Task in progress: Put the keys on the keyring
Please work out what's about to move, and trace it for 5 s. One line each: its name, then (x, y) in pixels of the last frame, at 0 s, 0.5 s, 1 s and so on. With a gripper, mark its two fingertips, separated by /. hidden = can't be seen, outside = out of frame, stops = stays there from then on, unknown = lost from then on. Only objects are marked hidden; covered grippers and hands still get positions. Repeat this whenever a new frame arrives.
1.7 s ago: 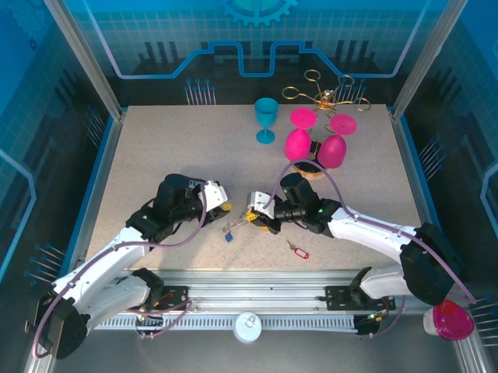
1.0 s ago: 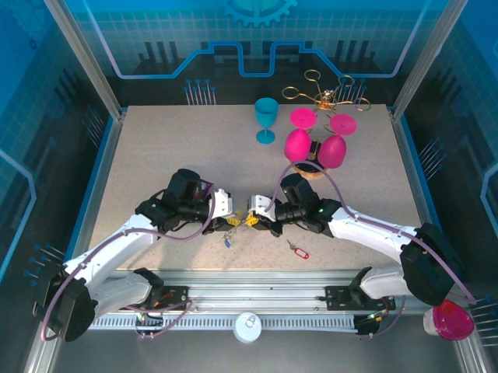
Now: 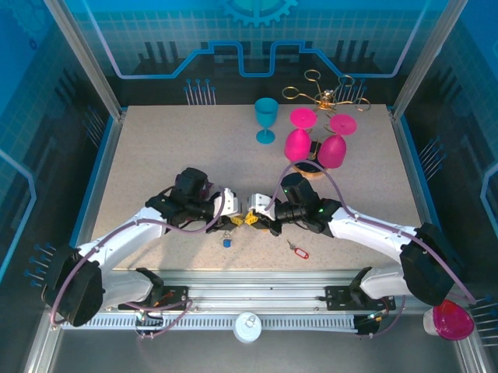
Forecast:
key with blue tag: (226, 242) (231, 240) (233, 239) (232, 239) (234, 238) (237, 238) (237, 238) (237, 239) (244, 244) (251, 245) (253, 245)
robot's left gripper: (242, 216)/(242, 222) (244, 219)/(244, 219) (243, 217)/(243, 217) (243, 214)/(243, 214) (245, 212)/(245, 213) (245, 212)/(245, 212) (245, 212)/(245, 212) (244, 210)/(244, 211) (236, 205)/(238, 217) (235, 208)/(236, 218) (239, 207)/(241, 215)
robot's right gripper: (247, 221)/(247, 221) (247, 219)/(247, 214) (254, 217)/(256, 212) (245, 222)/(245, 219) (255, 220)/(256, 216) (254, 213)/(255, 210) (249, 215)/(250, 211) (248, 211)/(248, 211) (247, 213)/(247, 212) stops

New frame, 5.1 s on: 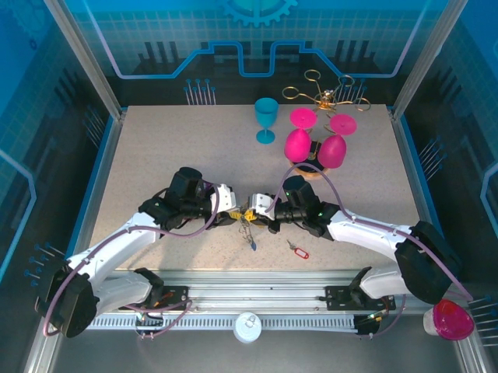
key with blue tag: (253, 245) (248, 245) (243, 245) (245, 243) (248, 242) stops
robot's right gripper: (246, 217)/(246, 216) (246, 216)/(246, 215) (245, 215)/(245, 214) (250, 213)/(252, 206) (248, 213)/(249, 206) (247, 213)/(248, 208) (246, 210)/(246, 210) (244, 212)/(244, 212) (249, 220)/(249, 209) (252, 218)/(252, 210) (252, 217)/(253, 209)

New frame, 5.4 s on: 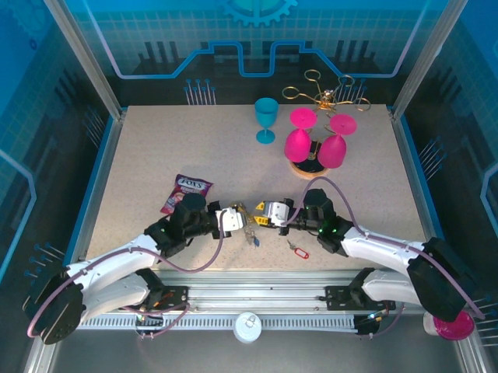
metal keyring holder with yellow handle: (242, 216) (242, 216) (243, 217) (243, 216) (244, 216) (245, 216) (250, 224) (253, 218) stops
key with blue tag: (255, 241) (249, 242) (247, 243) (253, 245) (260, 248) (266, 250) (268, 253) (249, 249) (254, 248) stops
robot's left gripper: (244, 214)/(244, 214) (245, 214)/(245, 214) (242, 215)/(242, 215) (245, 204)/(245, 204) (250, 211)/(250, 211) (255, 225)/(255, 225) (255, 231)/(255, 231) (252, 221)/(252, 222) stops
robot's right gripper: (256, 216)/(257, 209) (248, 220)/(249, 211) (251, 226)/(252, 213) (260, 203)/(263, 195) (258, 200)/(262, 192) (268, 220)/(270, 213) (277, 216)/(280, 211) (293, 217)/(295, 216) (295, 237)/(303, 236) (293, 248)/(299, 247) (296, 243)/(296, 243)

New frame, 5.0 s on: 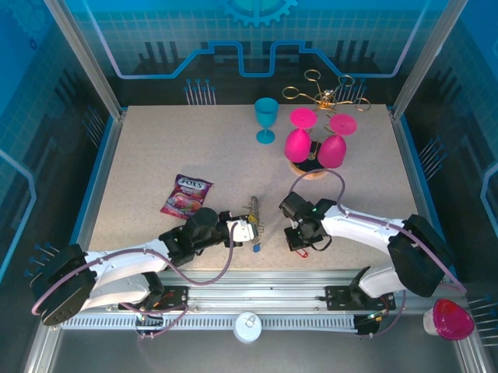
key with red tag: (298, 249) (292, 243) (288, 238) (289, 239) (287, 239) (286, 239) (286, 239) hidden (273, 225) (268, 226) (263, 226)
robot's right gripper: (296, 244)/(296, 243) (287, 229)/(288, 229) (285, 230)/(293, 228) (285, 234)/(291, 232) (284, 233)/(289, 232) (282, 231)/(287, 229) (281, 232)/(285, 230) (282, 231)/(283, 230) (274, 221)/(274, 221) (264, 225)/(264, 224) (259, 224)/(259, 223)

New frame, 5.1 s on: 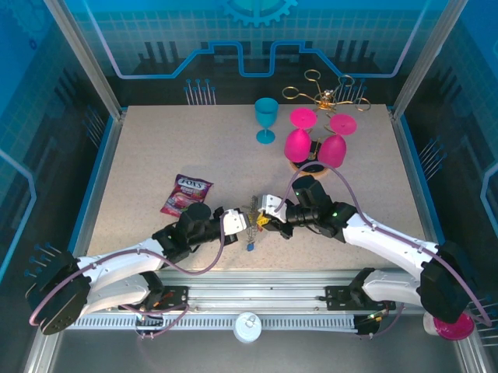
key with blue tag: (250, 246) (250, 245) (251, 242) (259, 240) (258, 240) (252, 241) (250, 241) (253, 240) (253, 241) (255, 241) (261, 238)
key with red tag: (262, 226) (260, 222) (258, 218) hidden (261, 218) (259, 219) (259, 217) (263, 218) (270, 222) (274, 225) (274, 228)
robot's right gripper: (259, 222)/(259, 221) (257, 220)/(257, 219) (255, 213)/(255, 213) (256, 205)/(257, 204) (258, 214)/(258, 214) (257, 215)/(257, 214) (257, 212)/(257, 211) (260, 207)/(260, 206) (264, 208)/(264, 207) (274, 224)/(274, 224) (271, 227)/(275, 221)

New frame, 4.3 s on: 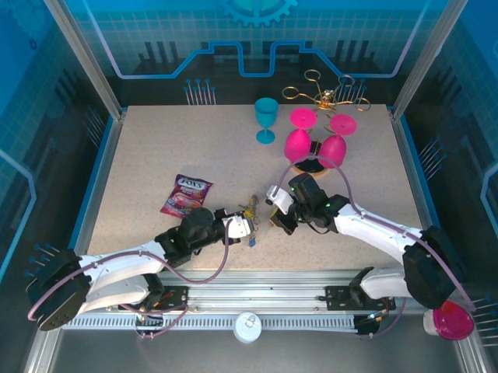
key with blue tag: (252, 242) (259, 239) (265, 237) (264, 238) (253, 242) (248, 243) (252, 240) (257, 238) (263, 235) (260, 234) (256, 232)
robot's left gripper: (251, 216)/(251, 216) (249, 213)/(249, 213) (249, 213)/(249, 213) (249, 215)/(249, 215) (249, 216)/(249, 216) (249, 213)/(250, 216) (250, 213)/(250, 213) (248, 212)/(248, 212) (247, 212)/(247, 212) (244, 214)/(244, 214) (241, 215)/(241, 215)
robot's right gripper: (272, 218)/(272, 217) (272, 224)/(272, 223) (268, 214)/(270, 208) (258, 216)/(258, 209) (253, 218)/(253, 214) (253, 216)/(253, 215) (253, 216)/(254, 209) (278, 200)/(281, 197) (276, 230)/(283, 227) (272, 236)/(276, 230) (269, 225)/(273, 220)

